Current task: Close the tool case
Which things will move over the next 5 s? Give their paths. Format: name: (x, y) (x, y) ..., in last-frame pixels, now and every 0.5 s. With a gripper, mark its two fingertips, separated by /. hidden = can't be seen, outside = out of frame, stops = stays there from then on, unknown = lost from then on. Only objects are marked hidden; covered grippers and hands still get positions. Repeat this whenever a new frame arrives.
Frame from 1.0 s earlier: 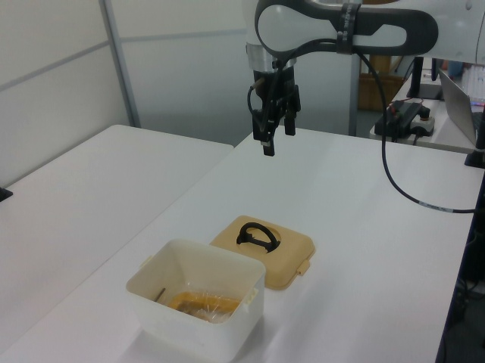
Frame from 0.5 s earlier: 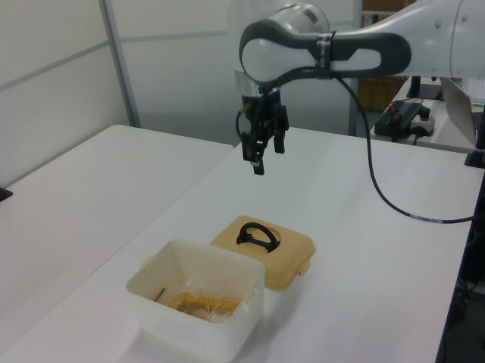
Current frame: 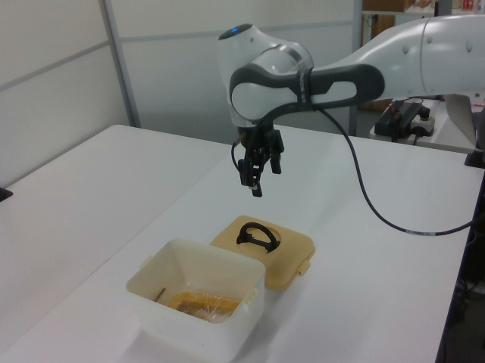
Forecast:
tan case lid with black handle: (261, 251) (261, 251) (261, 251) (261, 251) (260, 252) (255, 251) (248, 228) (242, 205) (224, 219) (205, 254) (195, 275)
gripper: (277, 174)/(259, 196) (277, 186)/(259, 206) (269, 209)/(254, 231) (270, 220)/(255, 242) (266, 233)/(257, 247) (258, 238)/(257, 240) (252, 214)/(251, 216) (249, 176)/(247, 178) (226, 200)/(225, 202) (208, 233)/(206, 235) (198, 252)/(196, 254)

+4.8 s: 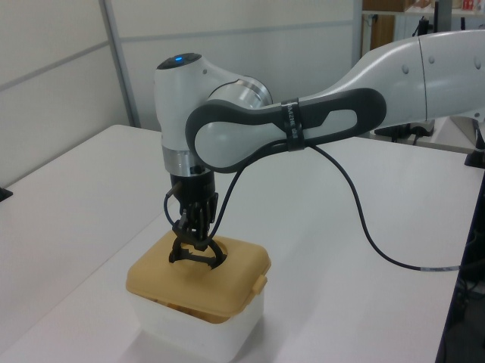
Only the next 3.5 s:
tan case lid with black handle: (199, 272) (191, 279) (192, 278) (195, 275) stops
gripper: (202, 247)/(200, 250) (192, 255)/(190, 257) (196, 252)/(194, 255) (199, 250)/(187, 265) (199, 234)/(176, 262) (228, 187)/(206, 213) (273, 142)/(253, 163) (289, 134)/(269, 154)

